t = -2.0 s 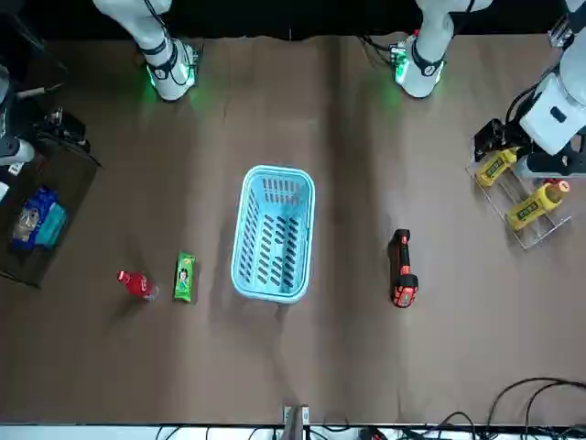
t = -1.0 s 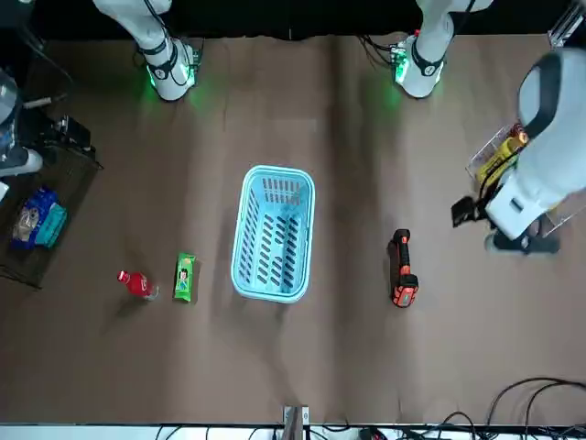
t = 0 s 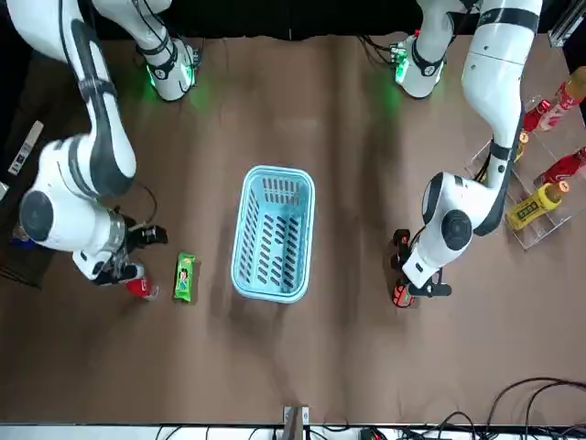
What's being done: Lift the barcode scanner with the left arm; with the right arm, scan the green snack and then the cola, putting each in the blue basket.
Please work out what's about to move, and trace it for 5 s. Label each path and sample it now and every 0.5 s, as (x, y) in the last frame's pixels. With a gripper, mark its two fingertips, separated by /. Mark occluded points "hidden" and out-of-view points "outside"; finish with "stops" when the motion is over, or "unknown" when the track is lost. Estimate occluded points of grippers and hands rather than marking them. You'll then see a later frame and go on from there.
black and orange barcode scanner: (405, 269) (407, 270) (409, 271) (414, 268) (429, 249) (421, 220) (401, 189) (381, 164) (365, 148) (349, 139) (332, 132)
green snack packet: (185, 277) (185, 277) (185, 277) (185, 277) (186, 279) (176, 272) (174, 237) (198, 201) (239, 176) (265, 179) (285, 185)
left gripper: (165, 230)/(167, 242) (173, 245)/(171, 254) (181, 260)/(176, 266) (188, 273)/(180, 276) (189, 274)/(182, 277) (178, 265)/(173, 270) (174, 231)/(171, 237) (197, 195)/(196, 202) (238, 172)/(237, 179) (264, 174)/(263, 181) (284, 179)/(282, 185)
right gripper: (395, 259)/(412, 261) (398, 259)/(414, 261) (401, 258)/(415, 260) (407, 254)/(419, 256) (421, 235)/(434, 236) (414, 205)/(423, 210) (394, 175)/(399, 183) (373, 153)/(377, 161) (357, 139)/(360, 148) (341, 133)/(343, 142) (324, 129)/(327, 137)

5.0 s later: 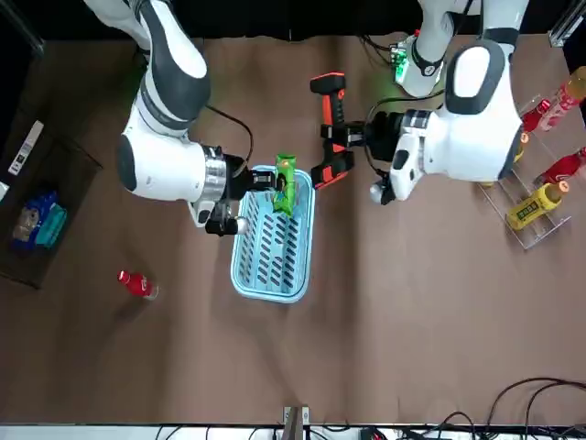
black and orange barcode scanner: (332, 132) (320, 129) (309, 126) (317, 135) (346, 164) (379, 189) (404, 209) (405, 210) stops
green snack packet: (285, 185) (285, 184) (286, 183) (284, 184) (283, 191) (283, 210) (282, 226) (276, 236) (271, 246) (267, 252) (267, 252)
left gripper: (284, 179)/(282, 185) (284, 178)/(283, 185) (285, 178)/(283, 184) (283, 179)/(281, 185) (282, 186)/(280, 192) (283, 204)/(280, 210) (275, 221)/(271, 228) (240, 233)/(238, 243) (206, 245)/(205, 259) (164, 256)/(164, 273) (132, 263)/(131, 280)
right gripper: (324, 129)/(327, 137) (311, 127)/(314, 135) (300, 123)/(303, 132) (309, 132)/(311, 140) (338, 157)/(341, 165) (371, 177)/(378, 183) (396, 191)/(406, 196) (397, 193)/(408, 198) stops

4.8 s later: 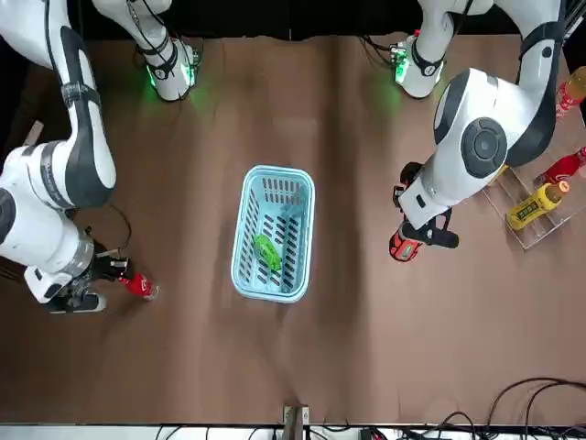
black and orange barcode scanner: (407, 214) (406, 214) (404, 214) (404, 214) (404, 214) (403, 212) (385, 190) (367, 168) (349, 161) (331, 154) (321, 155)
red cola bottle: (138, 285) (138, 285) (138, 285) (138, 285) (139, 282) (147, 255) (174, 236) (201, 217) (228, 207) (255, 197) (261, 195)
left gripper: (131, 262)/(129, 280) (133, 265)/(134, 280) (131, 262)/(132, 279) (133, 271)/(128, 282) (132, 269)/(127, 279) (136, 244)/(132, 256) (163, 225)/(158, 237) (190, 205)/(185, 218) (215, 194)/(209, 207) (239, 184)/(233, 196) (245, 181)/(240, 194)
right gripper: (398, 195)/(410, 200) (396, 195)/(408, 200) (395, 196)/(407, 201) (395, 196)/(407, 201) (395, 196)/(407, 201) (393, 195)/(405, 200) (376, 176)/(383, 183) (358, 158)/(361, 166) (341, 153)/(343, 161) (324, 149)/(326, 158) (314, 148)/(316, 157)

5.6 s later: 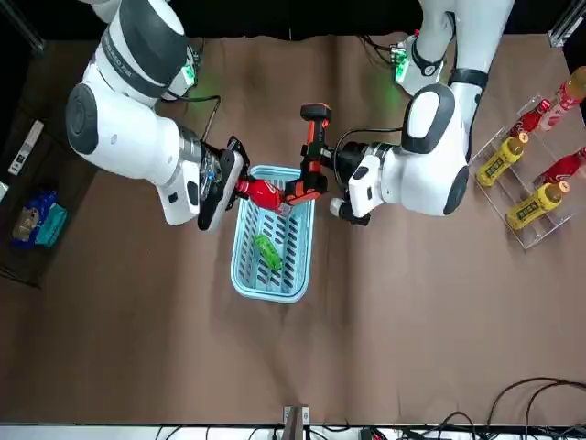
black and orange barcode scanner: (310, 157) (304, 166) (304, 170) (318, 181) (354, 205) (390, 229) (412, 245) (410, 250) (409, 255) stops
red cola bottle: (264, 195) (264, 195) (263, 196) (262, 197) hidden hidden hidden hidden hidden hidden (287, 214)
left gripper: (248, 181)/(243, 193) (248, 181)/(243, 193) (248, 181)/(242, 194) (249, 184)/(243, 197) (264, 188)/(256, 199) (278, 193)/(268, 201) (288, 196)/(277, 203) (290, 198)/(279, 205) (292, 199)/(281, 206) (296, 192)/(278, 205) (283, 179)/(268, 194)
right gripper: (305, 148)/(307, 157) (298, 158)/(300, 166) (298, 161)/(300, 170) (311, 172)/(315, 180) (346, 197)/(354, 203) (382, 223)/(394, 226) (403, 241)/(417, 242) (403, 246)/(417, 247) (402, 251)/(418, 251) (419, 242)/(429, 250) (452, 186)/(455, 203)

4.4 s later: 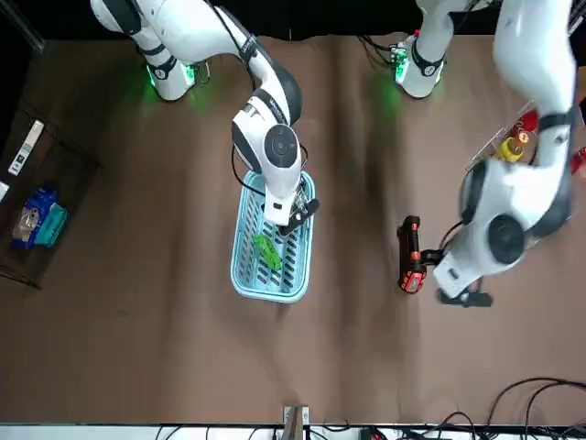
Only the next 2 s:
left gripper: (296, 196)/(278, 208) (295, 177)/(278, 192) (210, 198)/(203, 217) (133, 207)/(135, 231) (116, 165)/(120, 192)
right gripper: (412, 254)/(423, 260) (449, 192)/(452, 209) (458, 171)/(460, 191) (463, 156)/(464, 179) (460, 155)/(461, 178)

